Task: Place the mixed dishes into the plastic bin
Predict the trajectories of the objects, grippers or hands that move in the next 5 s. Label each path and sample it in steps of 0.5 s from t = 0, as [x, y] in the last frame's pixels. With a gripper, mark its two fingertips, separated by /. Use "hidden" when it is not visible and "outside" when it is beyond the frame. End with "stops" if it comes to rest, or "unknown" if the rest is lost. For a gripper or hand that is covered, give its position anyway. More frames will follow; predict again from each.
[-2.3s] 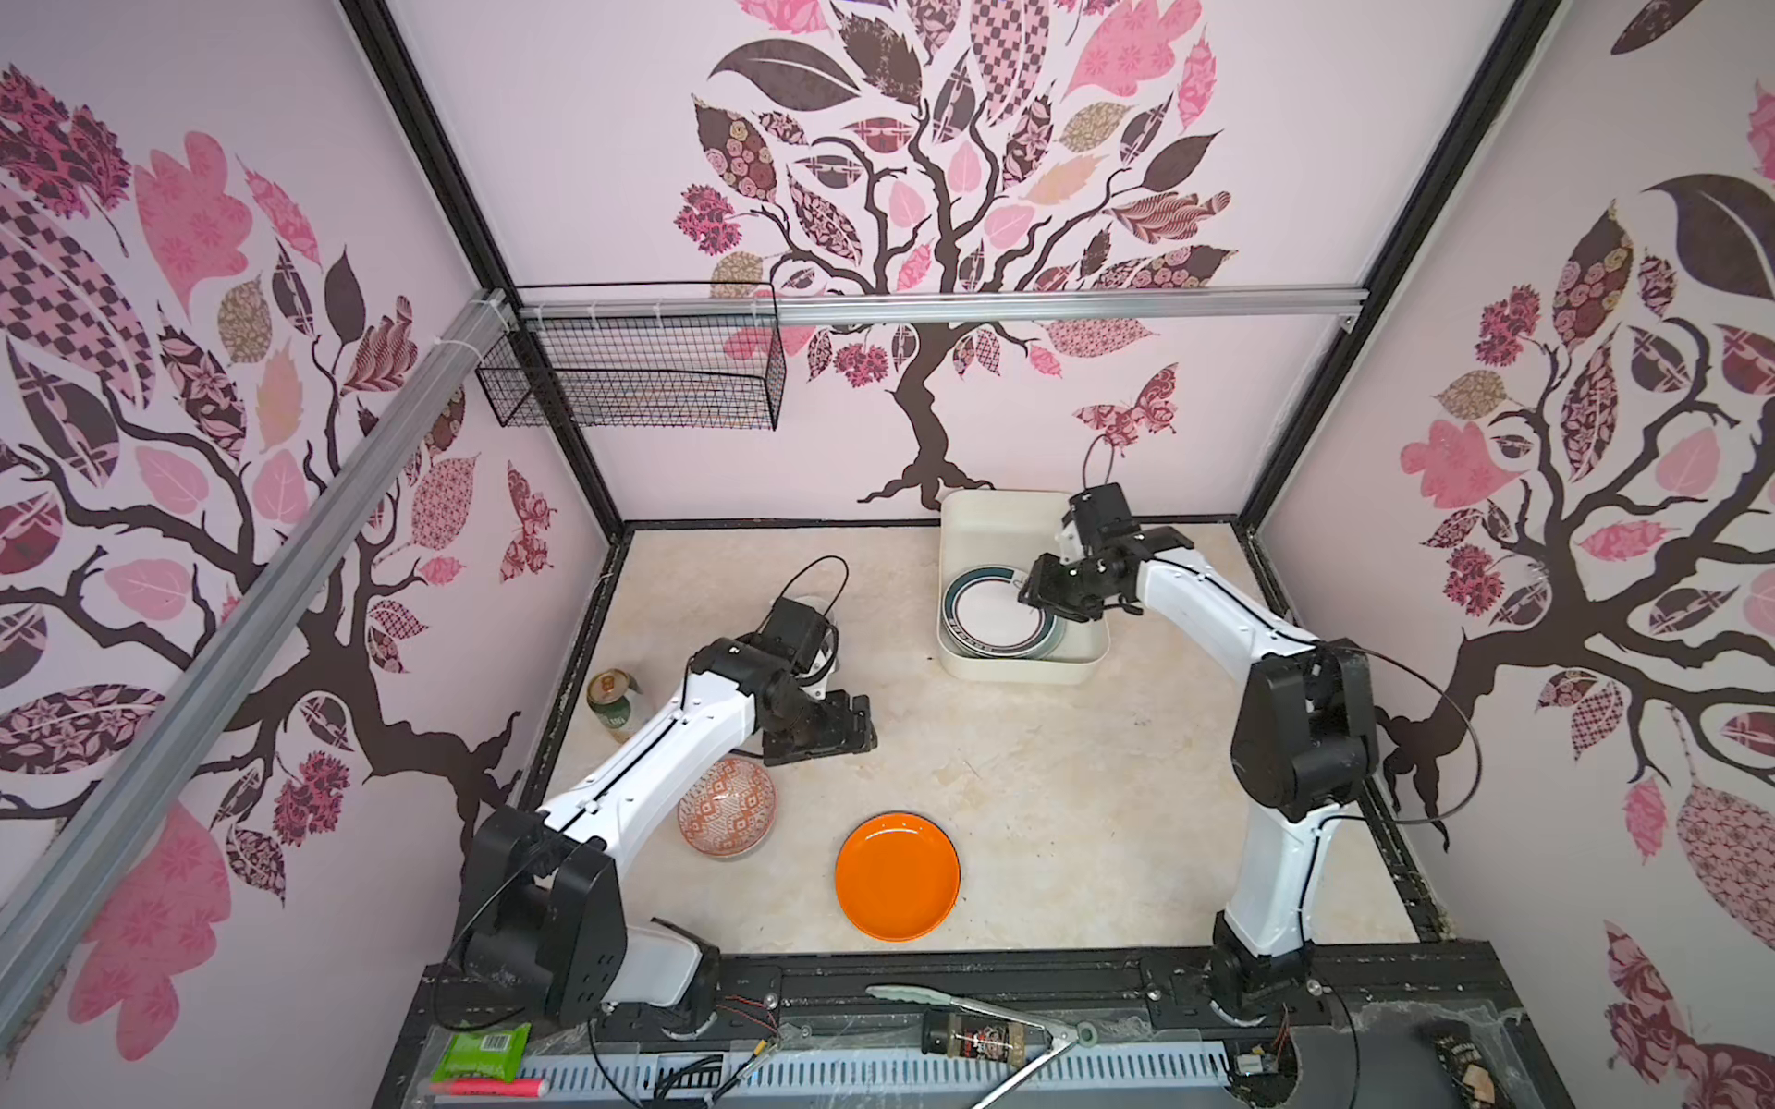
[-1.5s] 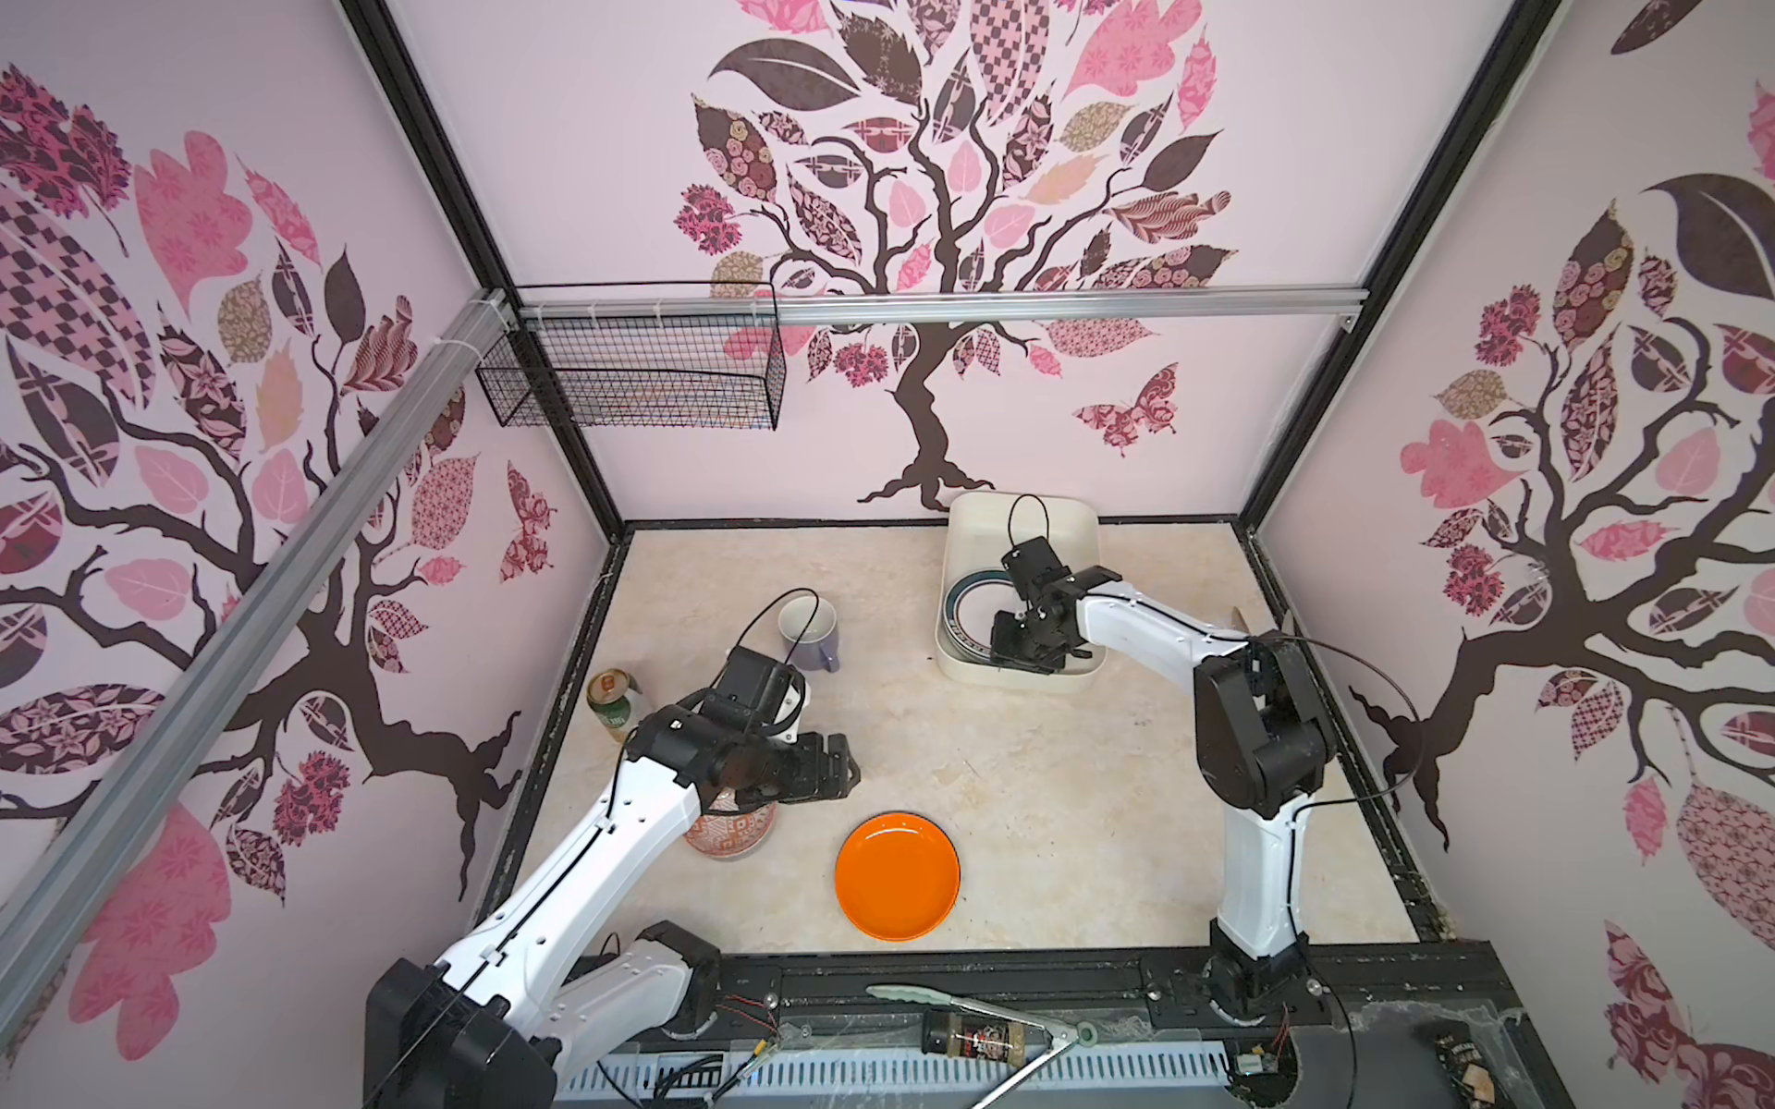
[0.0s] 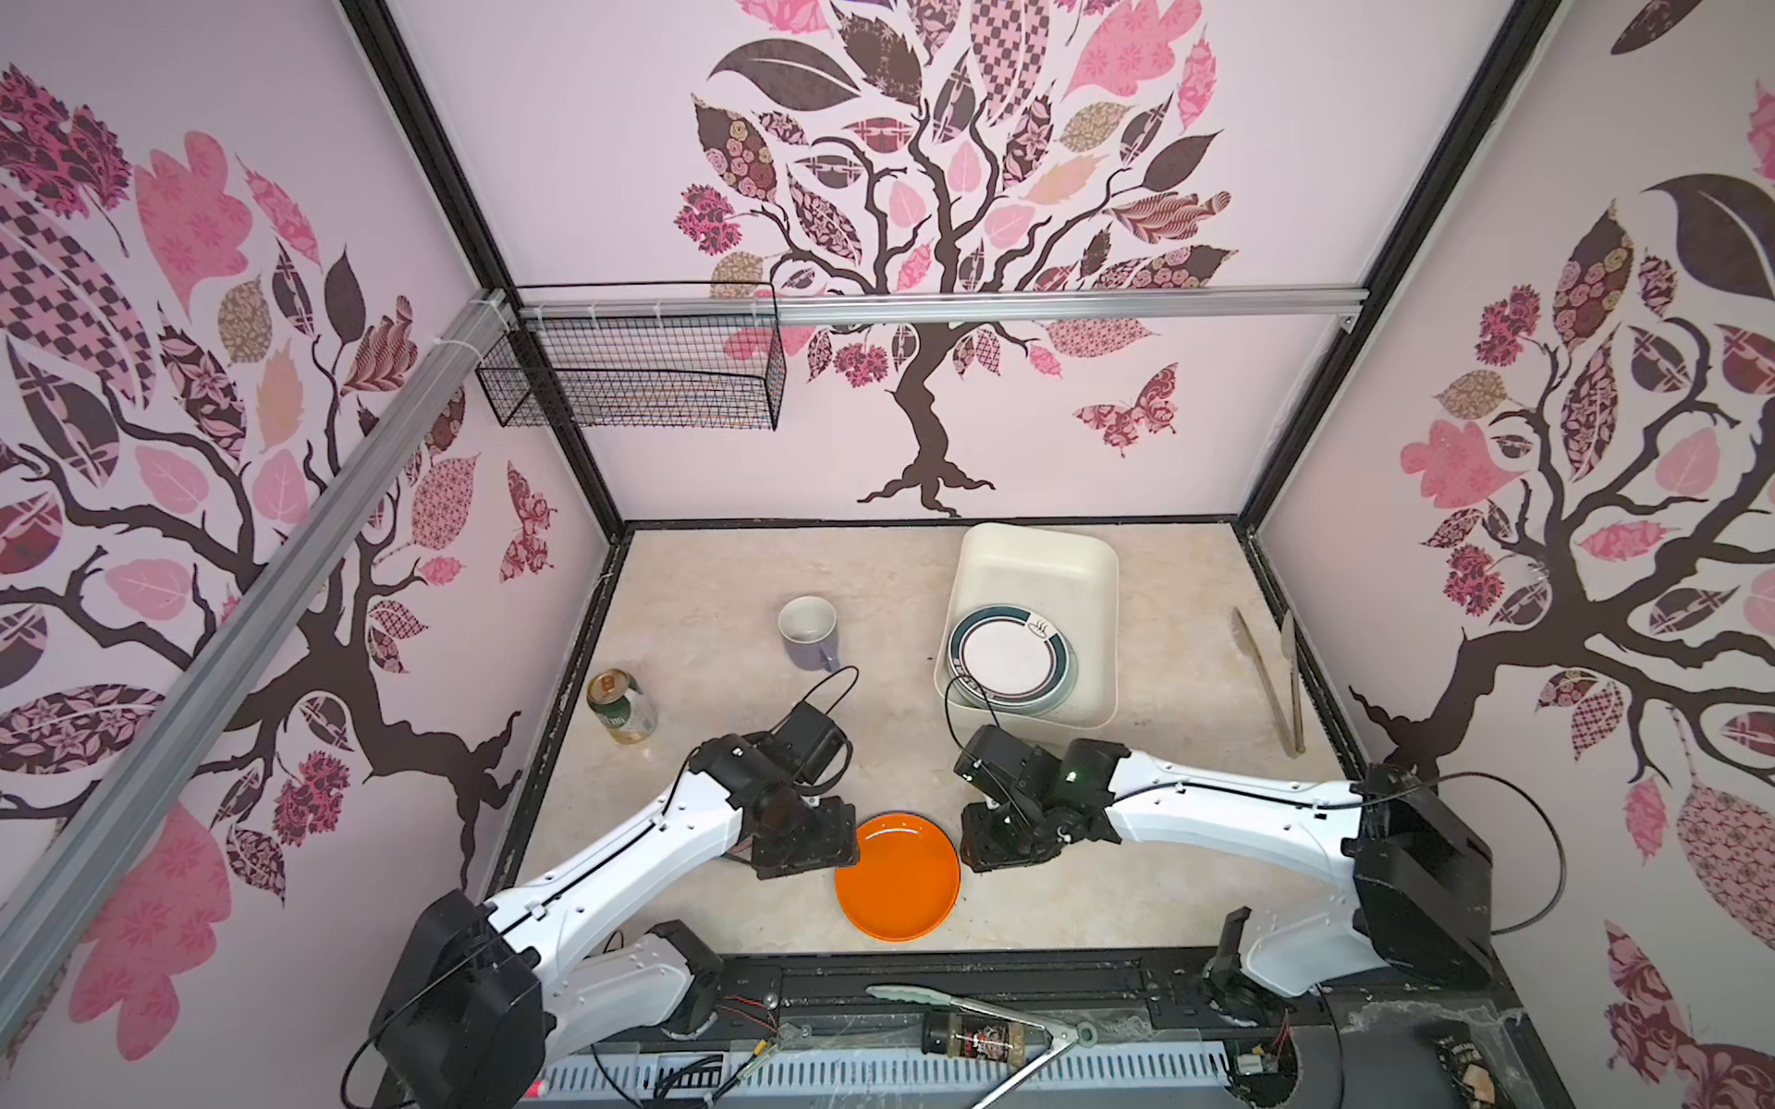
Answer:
orange plate: [896, 873] [896, 873] [898, 871] [904, 862] [908, 829] [900, 797] [936, 713] [993, 643] [1009, 649] stops
robot's left gripper: [803, 868]/[856, 859] [802, 901]/[846, 892] [825, 889]/[850, 884] [844, 869]/[845, 869] [861, 834]/[862, 833] [846, 804]/[848, 804] [882, 706]/[883, 706] [941, 635]/[942, 635] [962, 637]/[963, 637] [960, 640]/[967, 638] [943, 654]/[969, 649]
robot's right gripper: [961, 855]/[993, 852] [955, 866]/[982, 863] [959, 869]/[987, 867] [981, 872]/[1012, 870] [998, 854]/[1031, 855] [1006, 839]/[1039, 840] [993, 805]/[1061, 807] [1052, 775]/[1124, 784] [1080, 779]/[1156, 789] stops

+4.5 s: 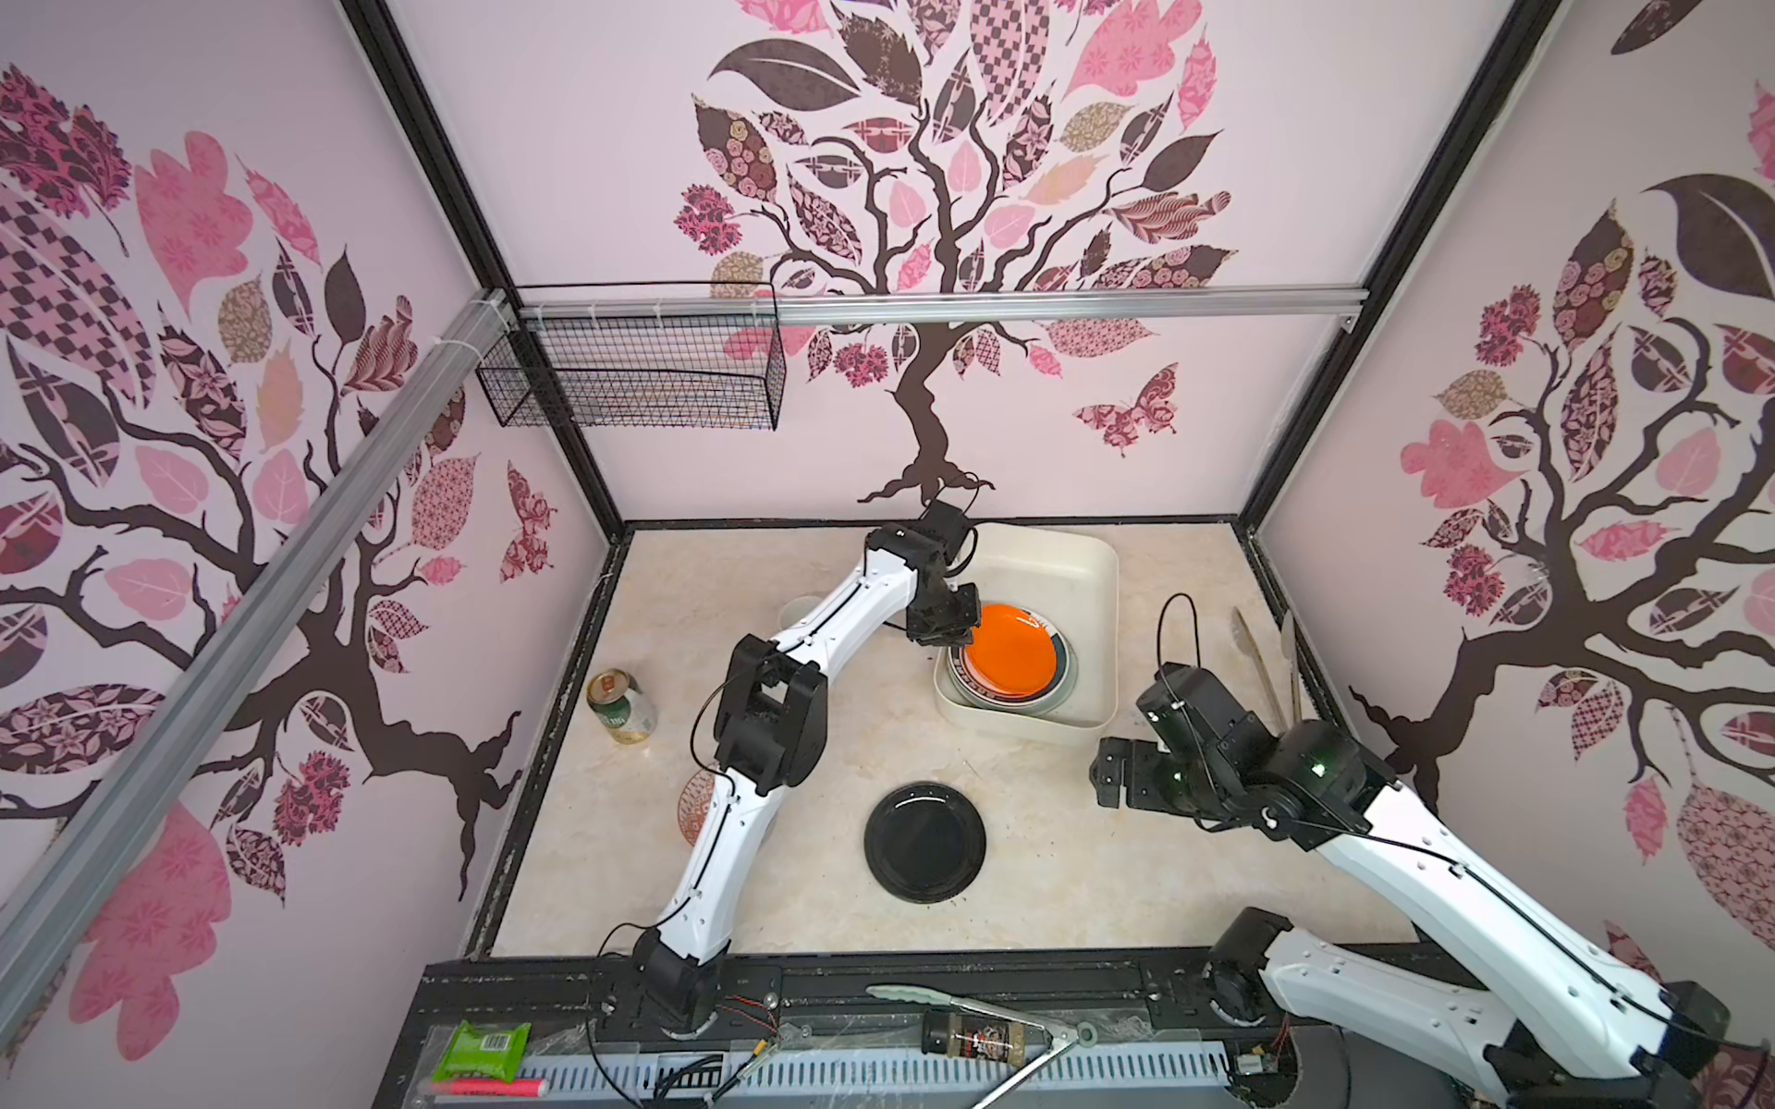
robot's left gripper: [960, 640]/[967, 638] [943, 654]/[969, 649] [870, 706]/[901, 702] [824, 804]/[855, 797] [827, 831]/[857, 822] [841, 853]/[872, 848] [865, 841]/[877, 839] [867, 816]/[872, 816] stops
robot's right gripper: [1092, 772]/[1170, 783] [1084, 767]/[1161, 778] [1050, 774]/[1121, 786] [1006, 825]/[1043, 830] [985, 836]/[1016, 841] [998, 851]/[1038, 858] [1010, 858]/[1051, 864] [1016, 850]/[1056, 858] [1009, 847]/[1048, 854] [983, 832]/[1018, 833] [974, 822]/[997, 822]

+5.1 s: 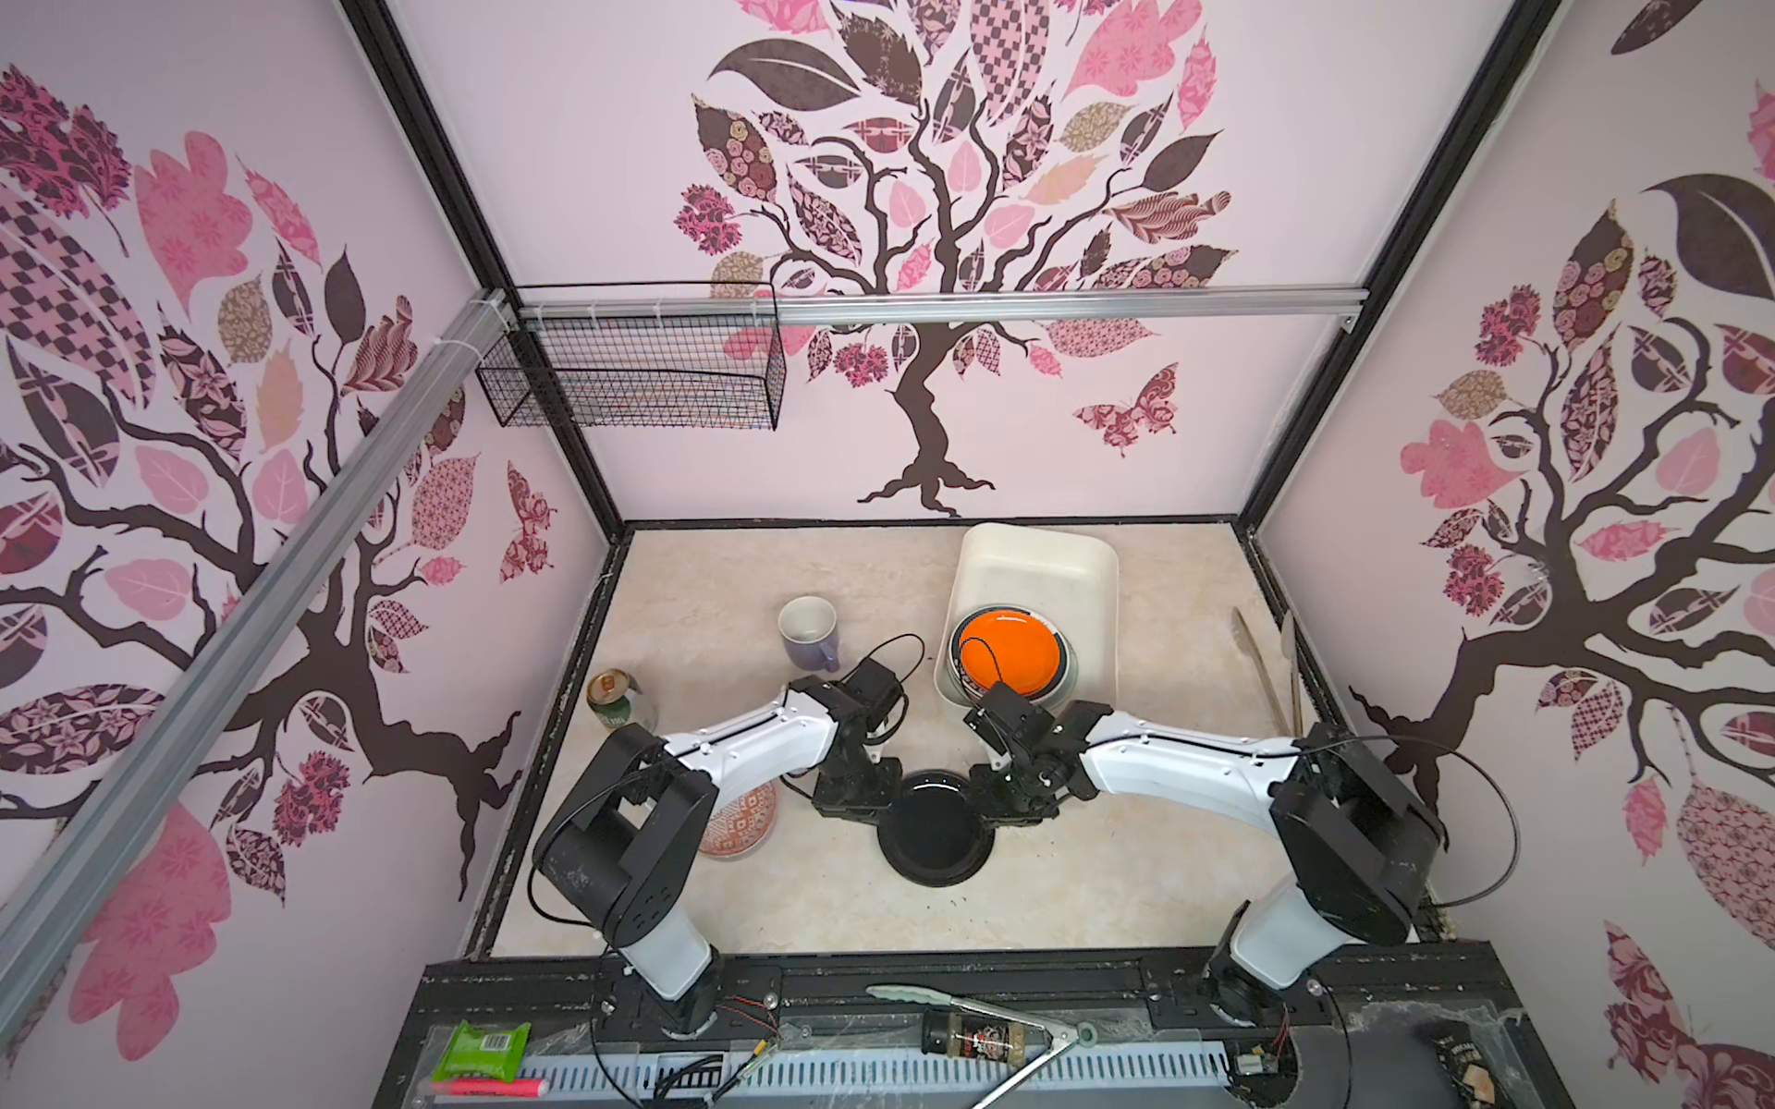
black plate: [935, 826] [938, 826] [943, 826] [948, 826] [961, 826] [966, 837] [968, 837] [971, 837] [979, 836] [988, 832] [990, 821]
robot's left gripper: [878, 822]/[880, 822] [882, 821]/[884, 821] [887, 820]/[890, 820] [872, 822]/[893, 823] [864, 815]/[887, 816] [880, 817]/[903, 818] [900, 819]/[911, 819] [910, 825]/[913, 825] [922, 824]/[923, 824] [930, 821]/[932, 821] [893, 786]/[920, 788]
robot's right gripper: [973, 817]/[993, 817] [986, 820]/[996, 820] [989, 828]/[1002, 828] [1001, 818]/[1007, 818] [1015, 813]/[1020, 813] [1018, 828]/[1029, 828] [1022, 837]/[1034, 837] [1019, 838]/[1038, 838] [1028, 842]/[1050, 842] [1033, 839]/[1042, 840] [1037, 818]/[1041, 819]

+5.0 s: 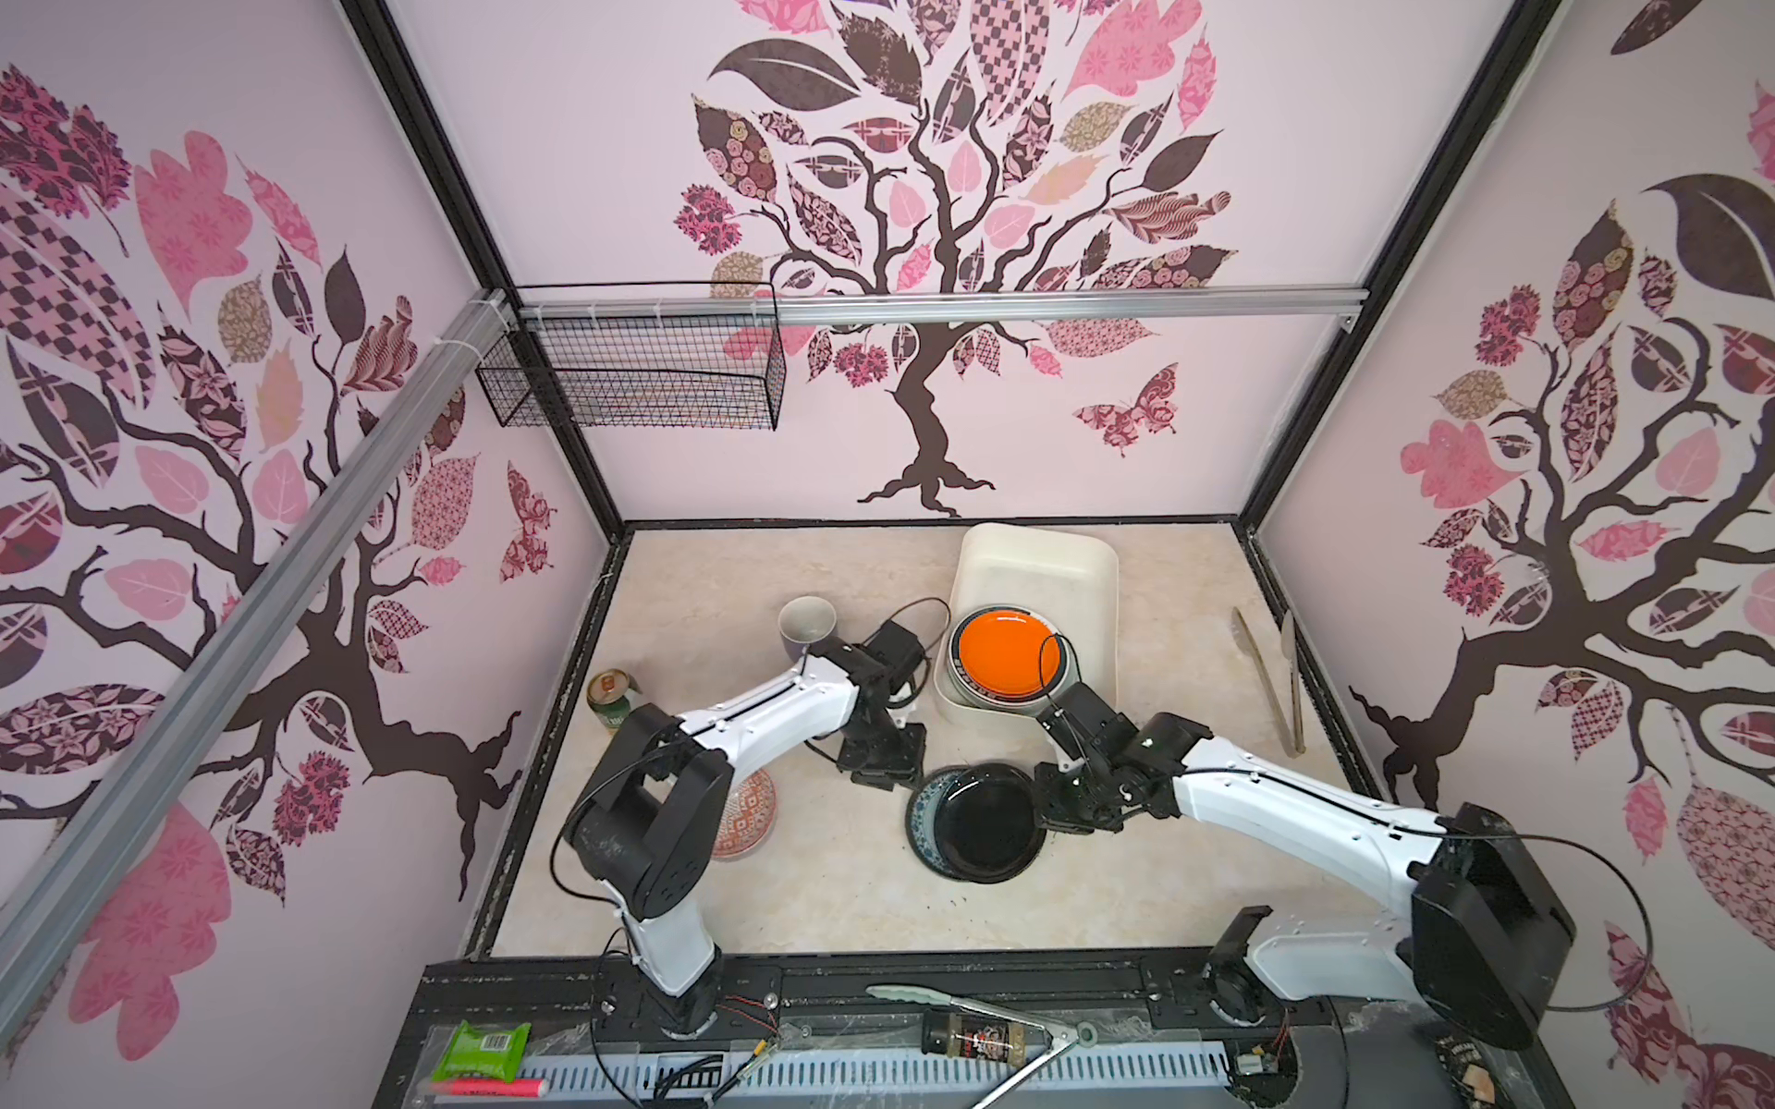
black plate: [990, 821] [990, 747] [1005, 666] [1011, 644] stops
robot's left gripper: [893, 786]/[920, 788] [835, 710]/[901, 707] [823, 721]/[891, 718] [828, 731]/[896, 727] [836, 736]/[902, 731] [837, 736]/[903, 731] [845, 766]/[913, 763] [852, 791]/[919, 787] [848, 811]/[911, 804] [883, 831]/[933, 828] [912, 827]/[920, 826]
robot's right gripper: [1037, 818]/[1041, 819] [1035, 740]/[1039, 741] [1057, 658]/[1060, 659] [1063, 638]/[1067, 639] [1040, 638]/[1061, 647] [1044, 644]/[1069, 653] [1049, 645]/[1085, 655] [1043, 716]/[1105, 728] [1066, 753]/[1129, 767] [1070, 773]/[1133, 788] [1076, 776]/[1142, 791]

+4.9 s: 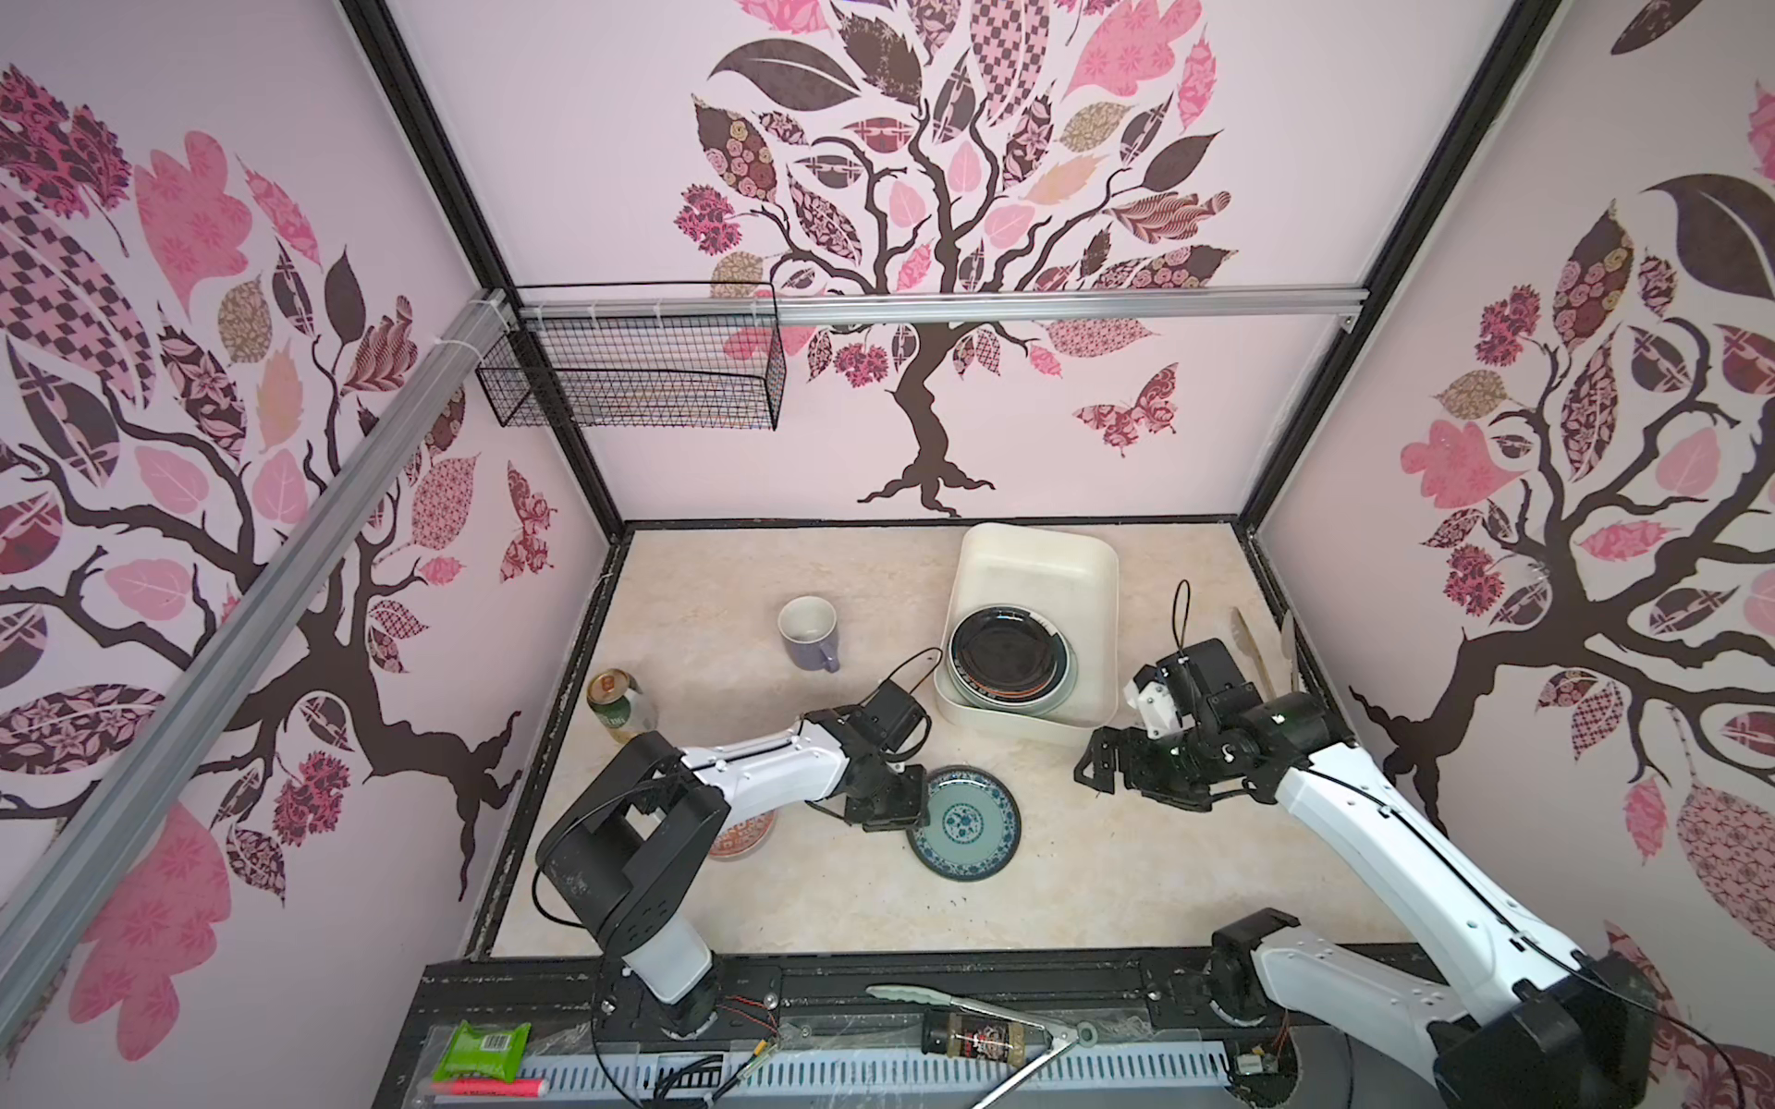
blue patterned plate: [962, 823] [979, 821] [971, 771] [965, 705] [984, 680] [997, 659] stops
robot's left gripper: [905, 827]/[928, 825] [928, 814]/[929, 814] [920, 760]/[922, 760] [913, 693]/[915, 693] [933, 662]/[935, 662] [956, 641]/[958, 641] [954, 631]/[956, 631] [948, 635]/[965, 632] [946, 634]/[977, 628] [832, 653]/[875, 643] [713, 768]/[762, 741]
robot's right gripper: [1075, 776]/[1140, 791] [1072, 759]/[1138, 773] [1067, 728]/[1132, 742] [1065, 700]/[1131, 711] [1077, 682]/[1141, 695] [1081, 692]/[1146, 707] [1098, 703]/[1165, 719] [1100, 708]/[1168, 724] [1098, 706]/[1167, 723] [1050, 710]/[1115, 720] [939, 775]/[1004, 767]

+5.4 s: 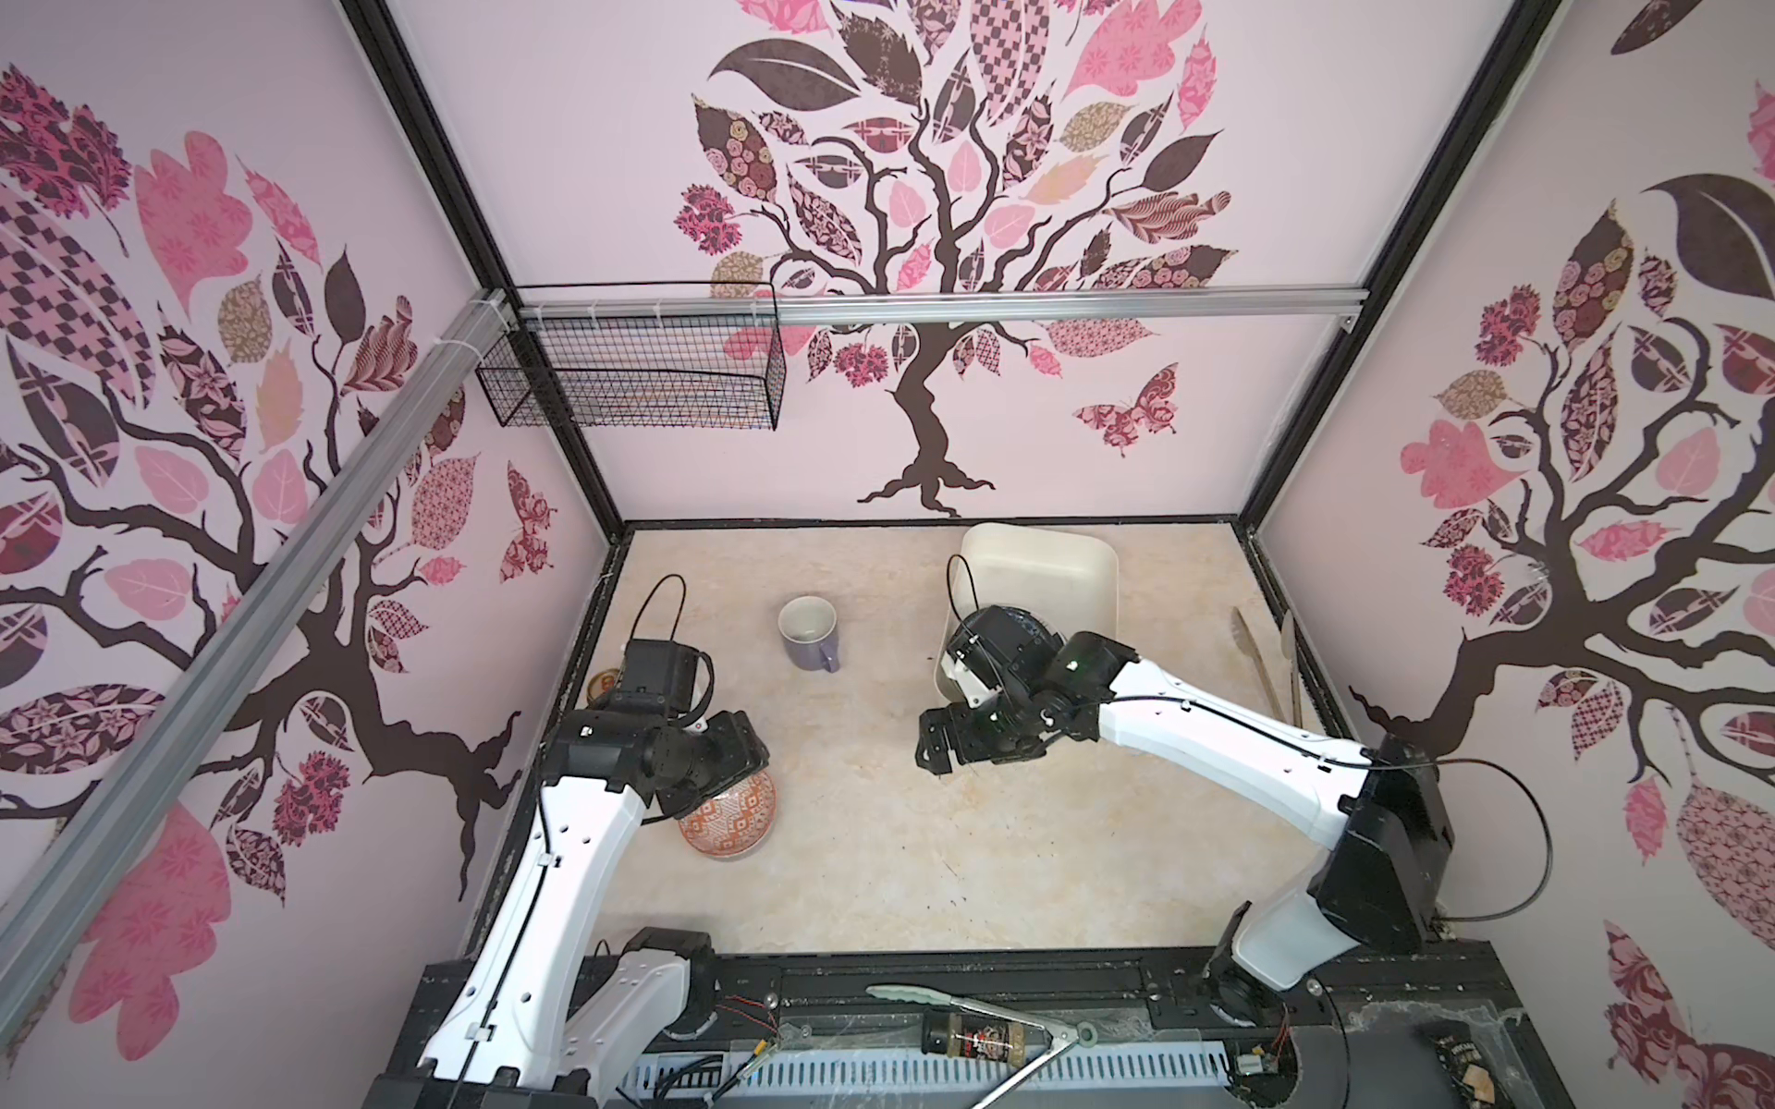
red patterned bowl: [727, 804] [727, 804] [727, 804] [727, 804] [727, 798] [768, 754] [836, 736] [889, 750] stops
lavender bowl: [729, 812] [729, 812] [729, 812] [729, 812] [729, 807] [771, 762] [838, 744] [889, 758] stops
robot's left gripper: [716, 784]/[765, 754] [683, 786]/[734, 756] [678, 806]/[722, 772] [662, 812]/[704, 776] [698, 844]/[727, 814] [741, 798]/[757, 785] [804, 768]/[817, 761] [855, 772]/[866, 769] [857, 776]/[873, 772] [858, 773]/[883, 767] [813, 729]/[859, 713]
robot's right gripper: [917, 762]/[983, 752] [920, 759]/[987, 749] [948, 777]/[1017, 770] [979, 783]/[1047, 780] [1002, 770]/[1070, 770] [1012, 768]/[1081, 769] [1005, 772]/[1074, 775] [949, 746]/[989, 748] [918, 761]/[947, 760] [933, 762]/[944, 762] [933, 745]/[939, 745]

